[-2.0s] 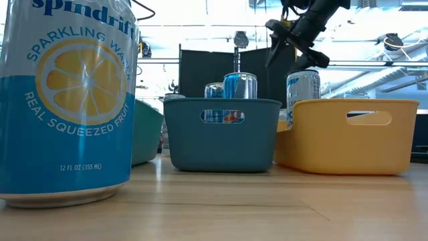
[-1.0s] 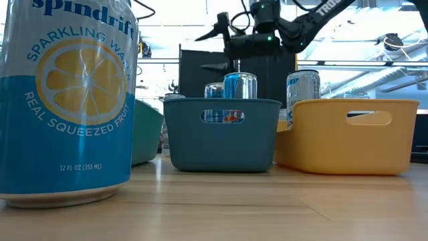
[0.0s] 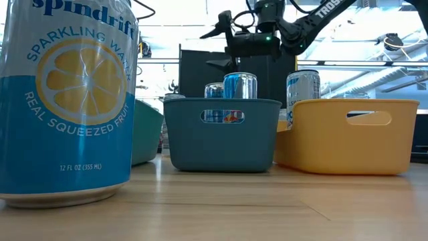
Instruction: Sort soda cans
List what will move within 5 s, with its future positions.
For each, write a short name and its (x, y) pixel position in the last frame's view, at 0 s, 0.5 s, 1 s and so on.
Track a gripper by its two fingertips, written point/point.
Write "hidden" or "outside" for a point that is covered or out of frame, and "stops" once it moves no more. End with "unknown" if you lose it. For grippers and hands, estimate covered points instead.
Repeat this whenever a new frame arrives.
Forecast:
white Celsius can: (174, 125) (174, 125) (174, 125) (174, 125) (176, 118) (199, 75) (267, 24) (315, 3) (341, 45) (341, 97) (333, 114)
robot's right gripper: (202, 36)/(207, 59) (189, 69)/(202, 80) (182, 87)/(198, 95) (163, 95)/(181, 99) (162, 102)/(175, 104) (187, 40)/(199, 47) outside/(275, 5) outside (324, 8)/(341, 22) (320, 73)/(337, 79) (307, 85)/(323, 87)

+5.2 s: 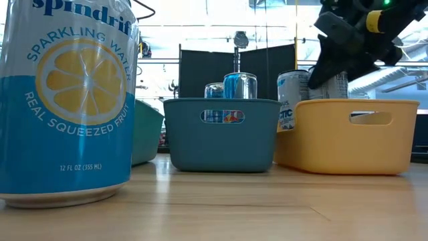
robot's left gripper: (121, 79)/(134, 71) (121, 79)/(134, 71) (121, 79)/(134, 71) (121, 79)/(134, 71) (121, 79)/(134, 71) (121, 79)/(134, 71) (121, 79)/(134, 71) (122, 79)/(134, 70) (131, 74)/(144, 64) stops
robot's right gripper: (307, 87)/(325, 89) (309, 90)/(328, 93) (308, 80)/(323, 81) (311, 81)/(326, 82) (309, 81)/(327, 82) (306, 26)/(321, 32) (299, 3)/(329, 21) (316, 47)/(346, 57) (289, 66)/(310, 76) (277, 100)/(297, 103) (275, 123)/(295, 123)

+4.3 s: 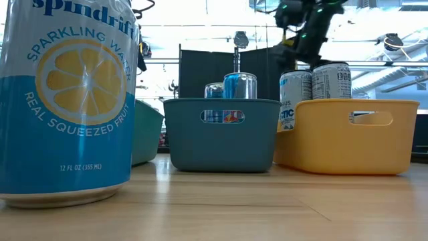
robot's left gripper: (131, 74)/(144, 64) (132, 74)/(144, 64) (132, 74)/(144, 64) (132, 73)/(145, 64) (132, 73)/(145, 64) (132, 73)/(145, 64) (132, 73)/(145, 64) (132, 73)/(145, 64) (132, 73)/(145, 64) (132, 73)/(145, 63) (164, 59)/(176, 46)
robot's right gripper: (279, 89)/(300, 95) (277, 117)/(297, 117) (276, 129)/(292, 130) (221, 97)/(235, 102) (190, 107)/(205, 111) (192, 122)/(207, 124) (188, 122)/(209, 125) (191, 85)/(210, 93) (235, 42)/(257, 46) (268, 32)/(296, 42) (299, 26)/(315, 50)

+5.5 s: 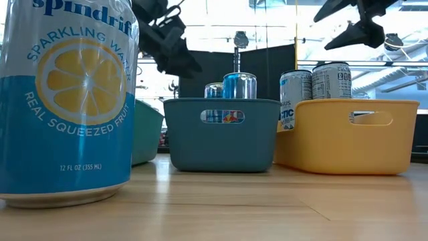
white and blue Spindrift can: hidden hidden hidden hidden hidden (195, 109) (160, 67) (152, 62) (144, 58) (136, 60) (128, 74)
robot's left gripper: (193, 72)/(200, 64) (194, 97)/(203, 94) (193, 108)/(203, 107) (190, 118)/(200, 114) (193, 114)/(203, 111) (190, 92)/(199, 89) (154, 52)/(164, 41) (153, 36)/(161, 16) (146, 22)/outside (130, 41)/(145, 14) (112, 46)/(129, 23)
robot's right gripper: (313, 21)/(324, 47) (315, 18)/(325, 45) (314, 17)/(324, 45) (314, 17)/(324, 45) (313, 14)/(323, 43) (312, 10)/(322, 41) (313, 9)/(321, 40) (313, 8)/(321, 39) (315, 2)/(321, 36) outside/(323, 33) outside/(324, 30)

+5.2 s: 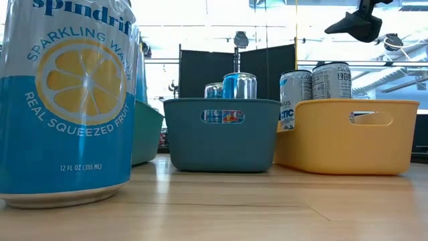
white and blue Spindrift can: (124, 79) (127, 115) (135, 121) (139, 122) stops
robot's left gripper: (115, 59)/(133, 41) (118, 92)/(139, 86) (127, 94)/(150, 88) (130, 94)/(155, 89) (126, 98)/(153, 93) (117, 70)/(140, 55) (107, 32)/outside outside outside outside outside
robot's right gripper: outside/(324, 30) outside/(324, 30) outside/(324, 30) outside/(324, 30) outside/(321, 24) outside/(312, 11) outside/(309, 19) outside/(310, 27) stops

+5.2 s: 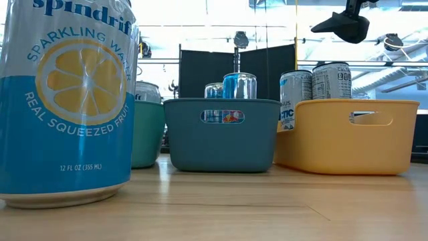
white and blue Spindrift can: (140, 123) (140, 123) (140, 123) (142, 123) (146, 123) (151, 124) (154, 125) (156, 125) (155, 125) stops
white and blue Spindrift can: hidden hidden hidden hidden hidden hidden hidden hidden (125, 96) (122, 119) (119, 123)
green plastic bin: (111, 133) (111, 133) (111, 133) (114, 133) (120, 134) (126, 134) (131, 135) (133, 135) (132, 135) (129, 135) (128, 135)
robot's left gripper: outside outside outside outside outside outside (74, 20)/(95, 2) (112, 45)/(130, 38) (111, 75)/(127, 76) (106, 100)/(125, 100) (103, 103)/(126, 104)

